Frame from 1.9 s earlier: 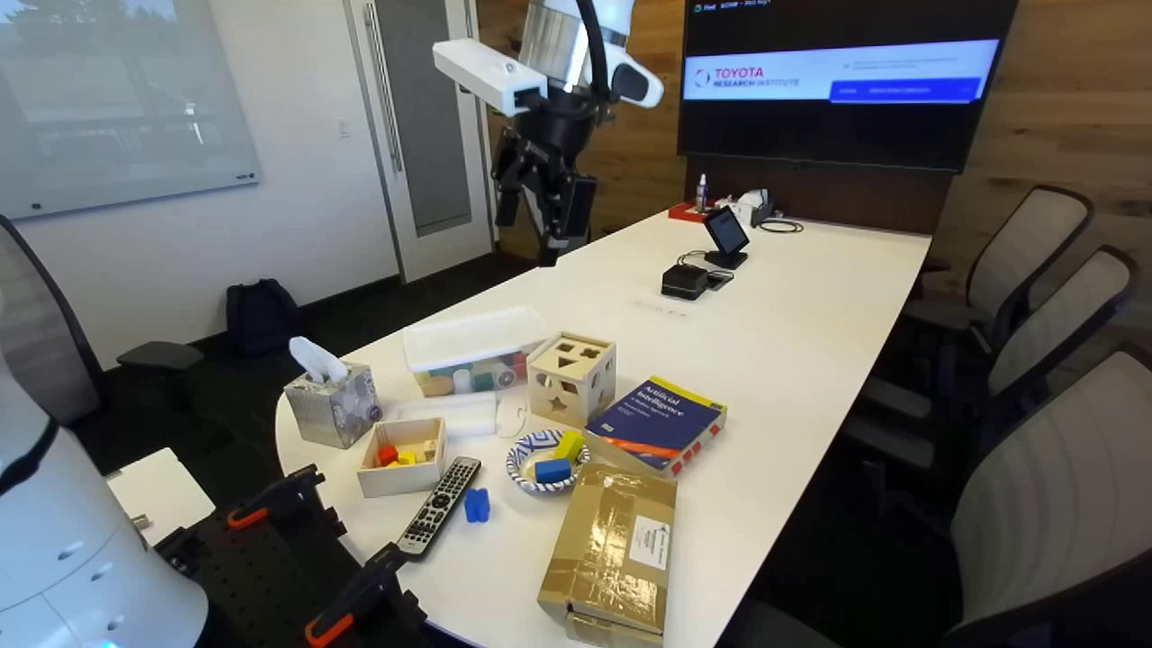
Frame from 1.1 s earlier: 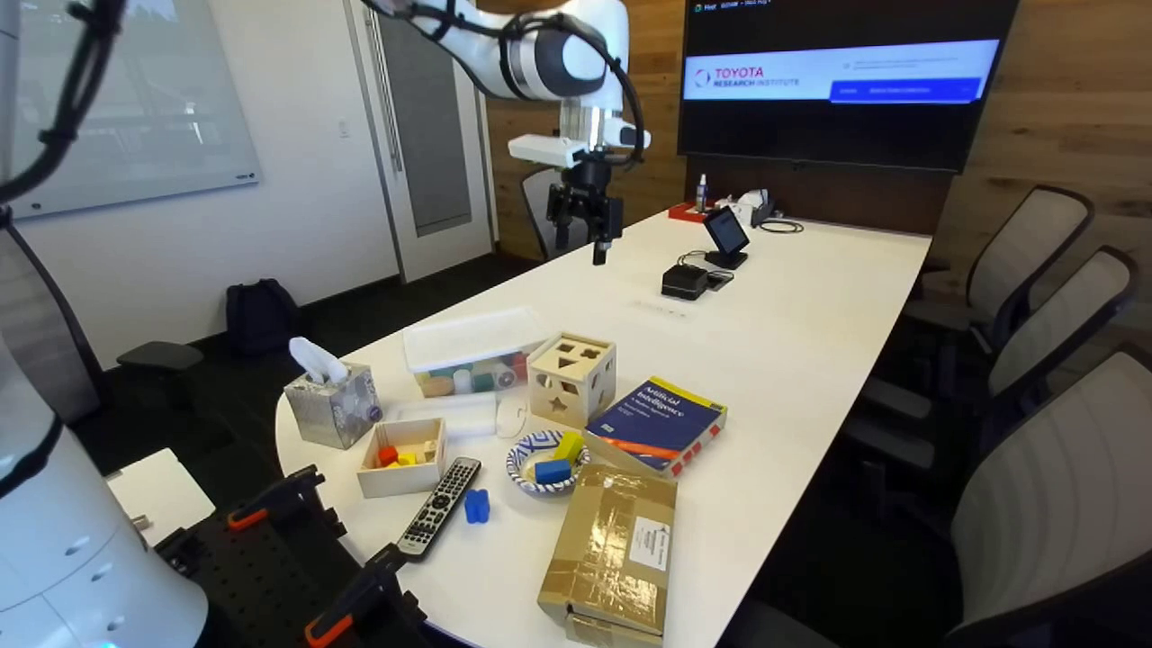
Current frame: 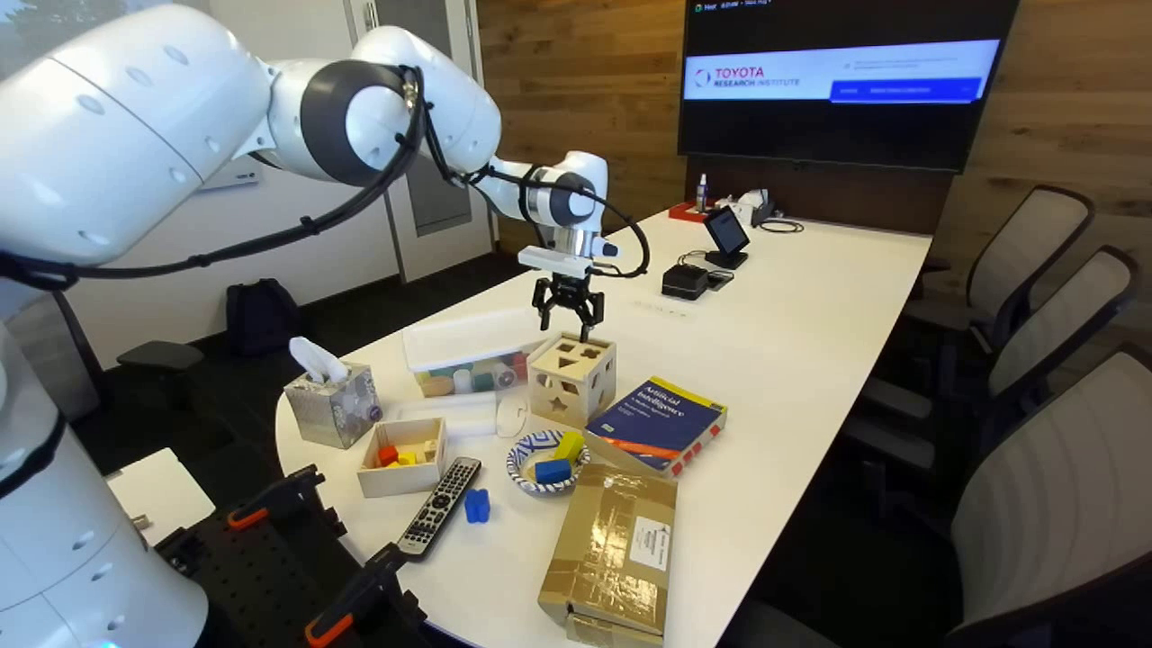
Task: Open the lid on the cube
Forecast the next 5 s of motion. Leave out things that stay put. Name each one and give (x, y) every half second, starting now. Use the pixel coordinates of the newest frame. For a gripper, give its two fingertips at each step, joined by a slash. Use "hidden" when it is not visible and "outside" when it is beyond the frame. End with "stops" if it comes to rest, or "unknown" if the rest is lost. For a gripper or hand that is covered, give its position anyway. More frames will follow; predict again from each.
wooden lid with shape holes: (571, 355) (571, 355) (572, 356) (572, 358) (570, 365) (569, 365) (569, 365) (569, 365) (566, 367) (560, 373) (543, 381)
wooden shape sorter cube: (572, 380) (572, 380) (572, 381) (572, 383) (571, 389) (571, 389) (571, 389) (571, 389) (568, 390) (563, 395) (557, 399)
gripper: (582, 342)/(546, 331) (582, 353)/(547, 342) (586, 362)/(551, 351) (581, 366)/(546, 354) (569, 375)/(533, 362) (570, 368)/(537, 354) (589, 360)/(561, 345) (592, 361)/(566, 348) (589, 363)/(563, 350) (577, 372)/(552, 357) (565, 383)/(542, 365)

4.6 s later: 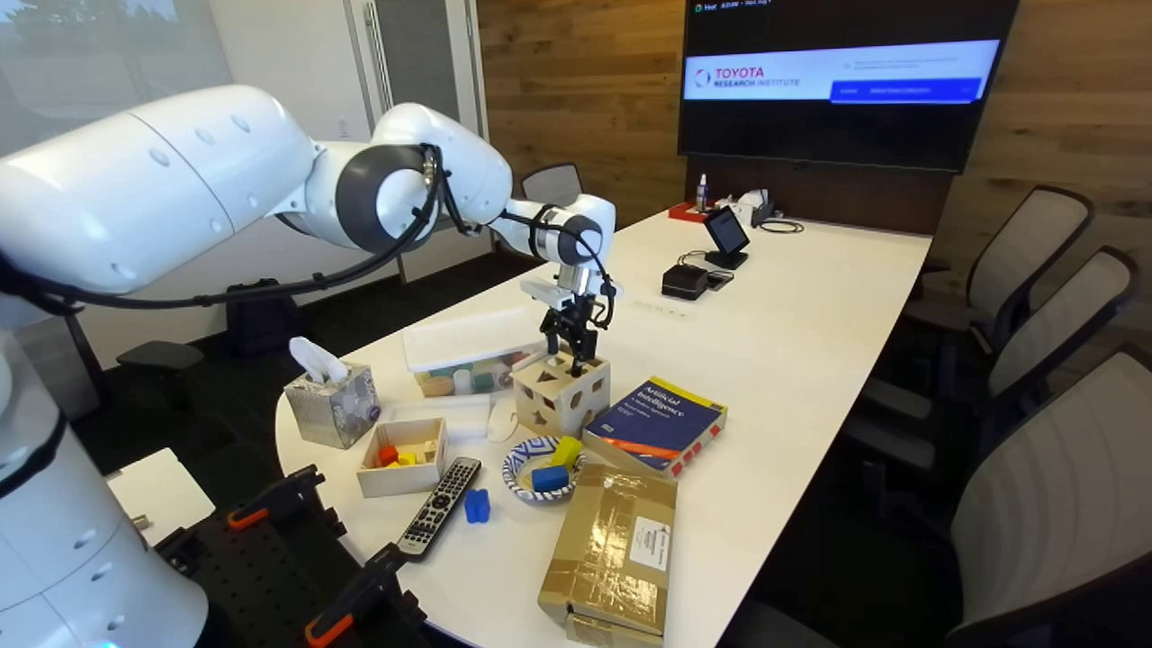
wooden lid with shape holes: (558, 374) (539, 382) (527, 385) (527, 385) (527, 385) (526, 386) (521, 389) (513, 393) (497, 403) (481, 412) (481, 412)
wooden shape sorter cube: (562, 396) (556, 400) (551, 401) (551, 401) (551, 401) (549, 402) (544, 405) (537, 408) (521, 415) (506, 421) (506, 421)
blue patterned paper bowl: (544, 470) (538, 477) (538, 477) (538, 477) (538, 477) (538, 478) (537, 481) (536, 486) (535, 495) stops
yellow block: (565, 454) (560, 459) (560, 459) (560, 459) (560, 459) (559, 460) (556, 462) (553, 466) (547, 472) stops
blue block: (549, 479) (547, 486) (547, 486) (547, 486) (547, 486) (547, 487) (547, 490) (548, 495) (551, 500) stops
flat white plastic lid: (437, 418) (433, 418) (428, 419) (428, 419) (428, 419) (427, 419) (423, 419) (416, 419) (406, 419) stops
gripper: (575, 375)/(551, 359) (560, 384)/(538, 366) (539, 390)/(518, 370) (550, 383)/(529, 363) (566, 380)/(545, 361) (566, 381)/(543, 363) (564, 383)/(540, 364) (552, 388)/(529, 369) (531, 401)/(507, 378) (515, 409)/(492, 385) (525, 387)/(501, 363)

